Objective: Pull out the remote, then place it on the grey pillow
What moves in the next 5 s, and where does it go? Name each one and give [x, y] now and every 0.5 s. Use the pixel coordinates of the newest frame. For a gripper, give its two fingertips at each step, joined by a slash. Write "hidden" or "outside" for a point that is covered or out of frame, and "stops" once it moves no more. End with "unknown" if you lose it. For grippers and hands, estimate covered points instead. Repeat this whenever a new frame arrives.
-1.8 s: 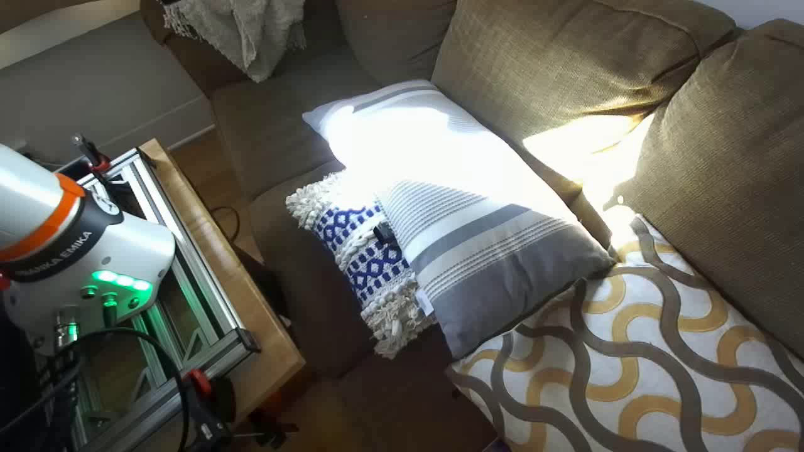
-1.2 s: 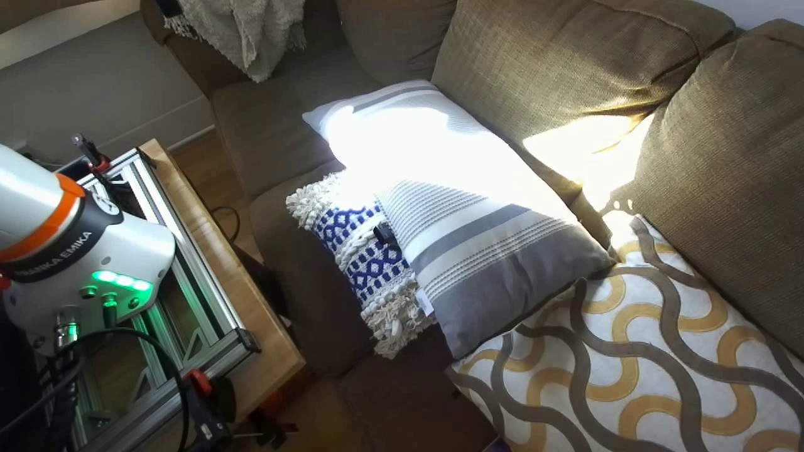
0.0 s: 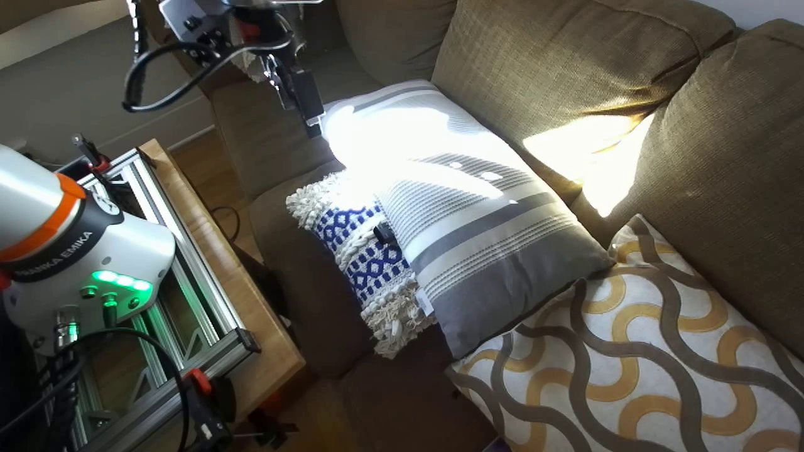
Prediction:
gripper: [316, 135]/[293, 110] [336, 187]/[319, 152] [339, 191]/[321, 156] [362, 206]/[342, 175] [363, 237]/[345, 206] [364, 248]/[352, 218] [364, 247]/[353, 218] [365, 247]/[355, 218] [375, 253]/[365, 223] [391, 250]/[376, 220] [400, 250]/[383, 221]

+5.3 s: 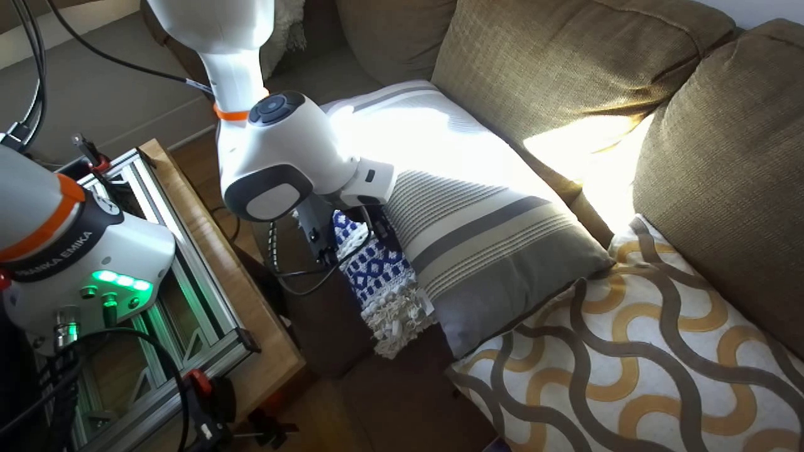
black remote control: [416, 239] [417, 239] [409, 234] [393, 225] [383, 221] [373, 218] [363, 216] [357, 214] [352, 213] [347, 213] [345, 206]
gripper: [400, 246]/[388, 225] [398, 243]/[389, 227] [385, 240]/[380, 223] [373, 236]/[373, 218] [354, 236]/[358, 217] [341, 226]/[348, 207] [334, 220]/[342, 202] [333, 218]/[341, 200] [321, 214]/[331, 197] [310, 213]/[322, 197] [311, 204]/[325, 188]

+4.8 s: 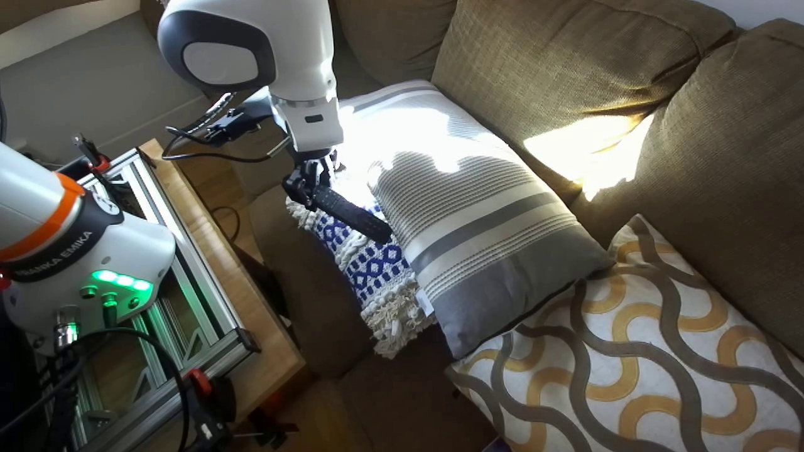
black remote control: [345, 212] [345, 196] [343, 189] [335, 177] [334, 164] [333, 151] [331, 147] [328, 138] [346, 134] [372, 130] [411, 127]
gripper: [312, 209]/[325, 192] [313, 193]/[327, 177] [314, 182]/[329, 166] [296, 169]/[311, 155] [293, 154]/[306, 141] [295, 147]/[309, 133] [295, 147]/[309, 132] [290, 135]/[304, 121] [302, 130]/[317, 115] [328, 127]/[346, 111] [371, 123]/[390, 102]

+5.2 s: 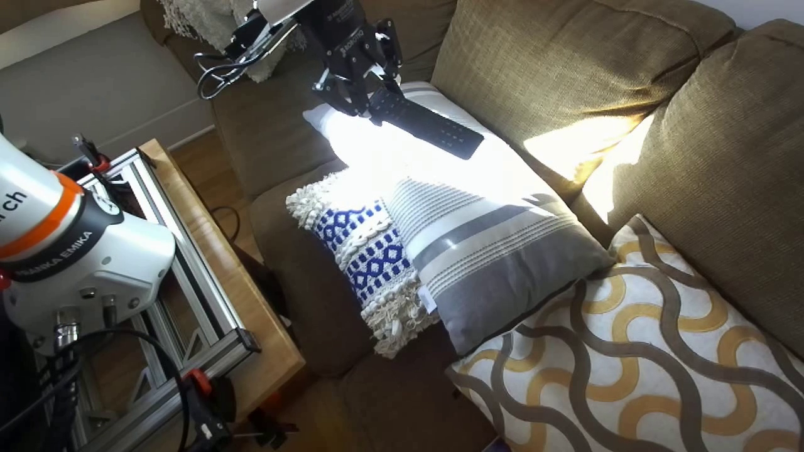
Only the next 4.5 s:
black remote control: [428, 126] [429, 147] [435, 147] [438, 152] [441, 164] stops
gripper: [379, 128]/[398, 107] [386, 145]/[406, 124] [397, 135]/[415, 115] [403, 148]/[421, 130] [407, 161]/[433, 137] [401, 159]/[433, 129] [397, 158]/[432, 123] [397, 170]/[425, 133] [418, 138]/[429, 105] [410, 103]/[414, 77]

